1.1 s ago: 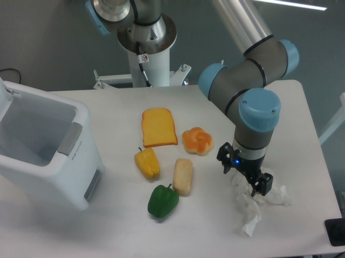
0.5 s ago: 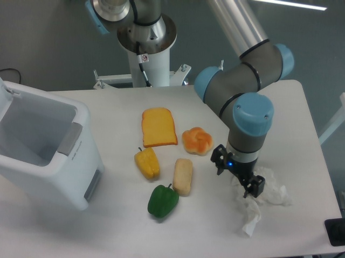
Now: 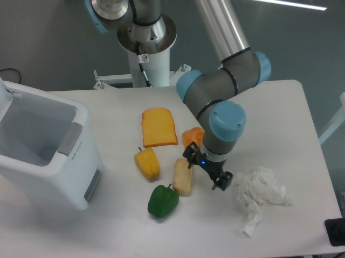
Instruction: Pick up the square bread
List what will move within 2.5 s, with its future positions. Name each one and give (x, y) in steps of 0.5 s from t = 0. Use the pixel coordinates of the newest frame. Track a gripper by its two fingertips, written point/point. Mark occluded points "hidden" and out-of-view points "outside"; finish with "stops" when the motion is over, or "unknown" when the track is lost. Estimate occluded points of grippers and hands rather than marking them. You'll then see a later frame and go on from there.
pale rectangular bread loaf: (183, 176) (184, 179) (186, 181) (187, 184) (204, 189) (221, 194)
gripper: (213, 188)/(191, 168) (199, 179)/(176, 162) (195, 177)/(181, 166) (195, 177)/(188, 172) (218, 184)/(212, 181) (226, 184)/(226, 184)

